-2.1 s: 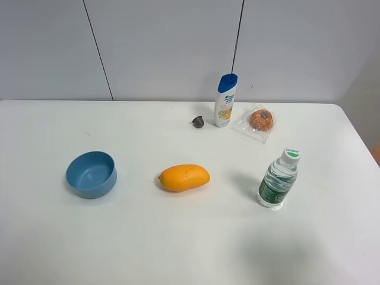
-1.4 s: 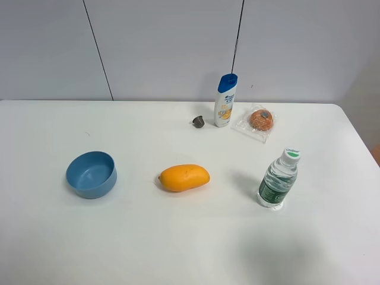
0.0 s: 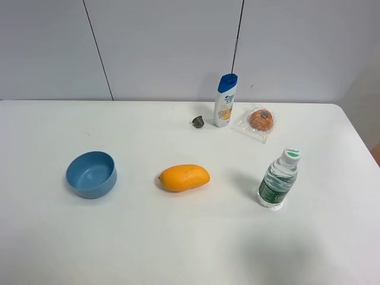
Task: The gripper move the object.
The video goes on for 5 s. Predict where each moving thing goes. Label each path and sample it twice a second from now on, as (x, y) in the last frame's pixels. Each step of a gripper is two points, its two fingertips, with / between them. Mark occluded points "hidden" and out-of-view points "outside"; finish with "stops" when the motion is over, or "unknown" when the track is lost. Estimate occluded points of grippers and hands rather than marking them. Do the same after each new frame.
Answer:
black robot gripper: outside outside outside outside (89, 151)/(93, 146) (131, 162)/(135, 158) (150, 171)/(154, 164) (169, 180)/(174, 169) (183, 191)/(185, 170) (185, 197)/(187, 171) (183, 201)/(184, 174)

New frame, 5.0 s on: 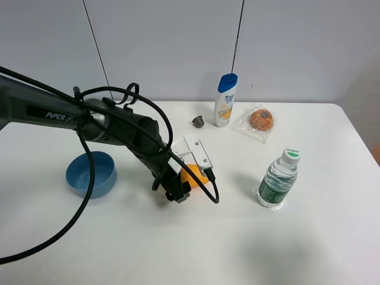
orange mango: (185, 178) (184, 167) (170, 138) (106, 109) (58, 125) (63, 151) (67, 157) (72, 164) (81, 170) (88, 173) (88, 173)
black robot gripper: (183, 199)/(185, 172) (180, 192)/(178, 171) (167, 163)/(159, 150) (114, 130)/(90, 125) (71, 142)/(40, 138) (75, 164)/(45, 162) (79, 171)/(50, 168) (83, 177)/(54, 175) (87, 181)/(55, 179) (90, 180)/(54, 177) (85, 168)/(47, 165)

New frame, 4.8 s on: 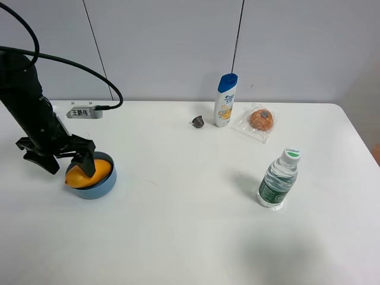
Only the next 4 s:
black robot gripper: (91, 176)/(54, 173) (78, 157)/(37, 154) outside outside outside outside outside outside outside

